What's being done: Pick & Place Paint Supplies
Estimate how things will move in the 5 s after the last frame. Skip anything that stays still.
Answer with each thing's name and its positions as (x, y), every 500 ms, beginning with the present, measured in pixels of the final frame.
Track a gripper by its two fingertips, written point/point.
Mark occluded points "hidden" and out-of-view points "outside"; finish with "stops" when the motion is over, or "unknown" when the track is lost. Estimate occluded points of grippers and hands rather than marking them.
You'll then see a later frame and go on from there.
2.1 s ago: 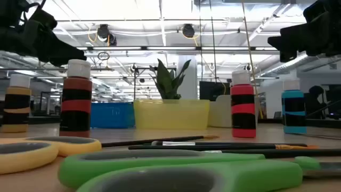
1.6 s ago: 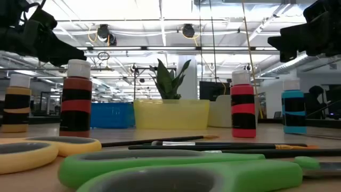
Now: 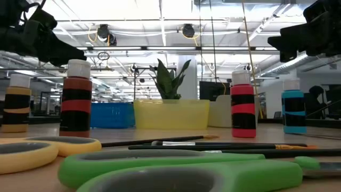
robot's right gripper: (280, 39)/(270, 46) (280, 39)/(270, 46) (280, 39)/(270, 46) (280, 39)/(270, 46) (280, 39)/(270, 46) (280, 39)/(270, 46) (278, 29)/(271, 43) (274, 29)/(268, 44) outside/(277, 9) outside (255, 10)/(242, 22)

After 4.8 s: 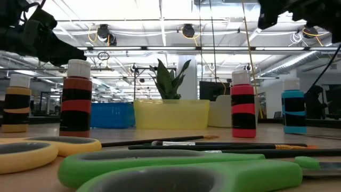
blue paint bottle: (293, 107) (293, 107) (293, 107) (293, 107) (293, 107) (292, 107) (290, 107) (287, 107) (282, 98) (241, 46) (210, 28)
robot's right gripper: outside (269, 24)/(259, 34) (310, 70)/(302, 76) (330, 114)/(318, 119) (324, 128)/(314, 131) (308, 116)/(299, 120) (302, 114)/(293, 118) (297, 121)/(290, 123) (291, 121)/(286, 122) (235, 55)/(234, 56) (201, 32)/(201, 36)

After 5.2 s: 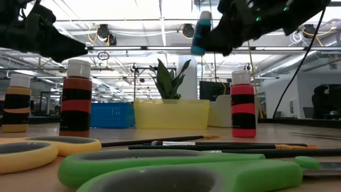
blue paint bottle: (202, 34) (193, 61) (193, 63) (194, 63) (195, 64) (195, 64) (193, 62) (194, 62) (194, 62) (183, 54) (165, 39)
robot's left gripper: (89, 51)/(86, 46) (101, 29)/(97, 18) (170, 53)/(172, 48) (193, 48)/(195, 41) (204, 49)/(206, 42) (198, 48)/(201, 43) (197, 49)/(200, 43) (199, 46)/(200, 43) (202, 51)/(205, 43) (201, 50)/(203, 47) (174, 22)/(176, 19)
robot's right gripper: (198, 44)/(198, 48) (192, 70)/(192, 73) (191, 73)/(192, 76) (192, 74)/(192, 77) (193, 76)/(193, 78) (192, 74)/(193, 77) (191, 72)/(191, 74) (191, 72)/(191, 74) (191, 71)/(191, 74) (192, 72)/(192, 75) (201, 56)/(200, 63)

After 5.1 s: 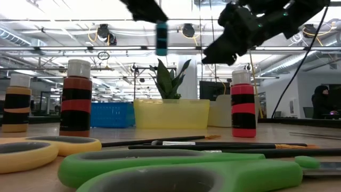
blue paint bottle: (161, 36) (135, 69) (114, 97) (113, 104) (112, 108) stops
robot's left gripper: (165, 24)/(166, 21) (125, 66)/(128, 64) (117, 84)/(120, 83) (116, 91)/(120, 90) (115, 97)/(121, 97) (118, 86)/(127, 83) (129, 62)/(134, 52) stops
robot's right gripper: (205, 53)/(204, 60) (211, 45)/(209, 54) (210, 44)/(209, 53) (210, 43)/(208, 52) (210, 43)/(208, 52) (214, 46)/(212, 55) (238, 6)/(222, 24) (227, 32)/(218, 41) (272, 77)/(259, 82) (263, 108)/(247, 112) (252, 117)/(235, 121)

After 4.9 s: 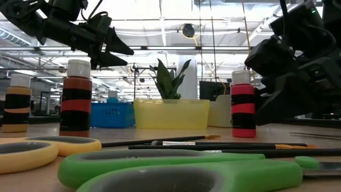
red paint bottle: (243, 105) (243, 103) (218, 66) (194, 58) (188, 69) (187, 68) (187, 68) (184, 65) (165, 57) (144, 72) (135, 85)
robot's left gripper: (129, 63)/(134, 53) (129, 63)/(134, 53) (137, 41)/(140, 27) (168, 41)/(172, 28) (182, 55)/(186, 44) (186, 58)/(190, 48) (188, 55)/(192, 44) (190, 49)/(192, 45) (167, 37)/(170, 34) (145, 58)/(148, 57) (133, 73)/(137, 71)
robot's right gripper: (252, 116)/(235, 119) (248, 117)/(236, 120) (219, 75)/(215, 80) (187, 71)/(188, 75) (188, 80)/(188, 83) (186, 78)/(187, 81) (187, 78)/(187, 81) (186, 77)/(186, 80) (197, 65)/(198, 71) (200, 68)/(200, 74) (197, 64)/(197, 70)

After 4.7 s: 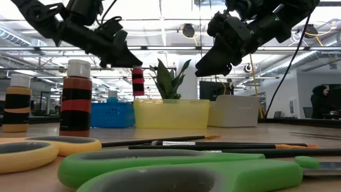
red paint bottle: (138, 79) (133, 88) (129, 98) (129, 106) stops
robot's left gripper: (139, 65)/(142, 63) (133, 75)/(136, 74) (132, 86)/(136, 86) (133, 91)/(137, 91) (132, 92)/(137, 92) (136, 85)/(144, 83) (137, 57)/(139, 55) (49, 52)/(47, 47) (16, 73)/(20, 71) (17, 73)/(22, 71) (22, 76)/(27, 74)
robot's right gripper: (199, 66)/(199, 73) (197, 63)/(197, 69) (194, 59)/(194, 66) (194, 59)/(194, 66) (194, 59)/(194, 66) (194, 60)/(194, 66) (195, 60)/(195, 66) (194, 59)/(194, 65) (195, 59)/(194, 65) (196, 56)/(195, 63) (196, 55)/(195, 62)

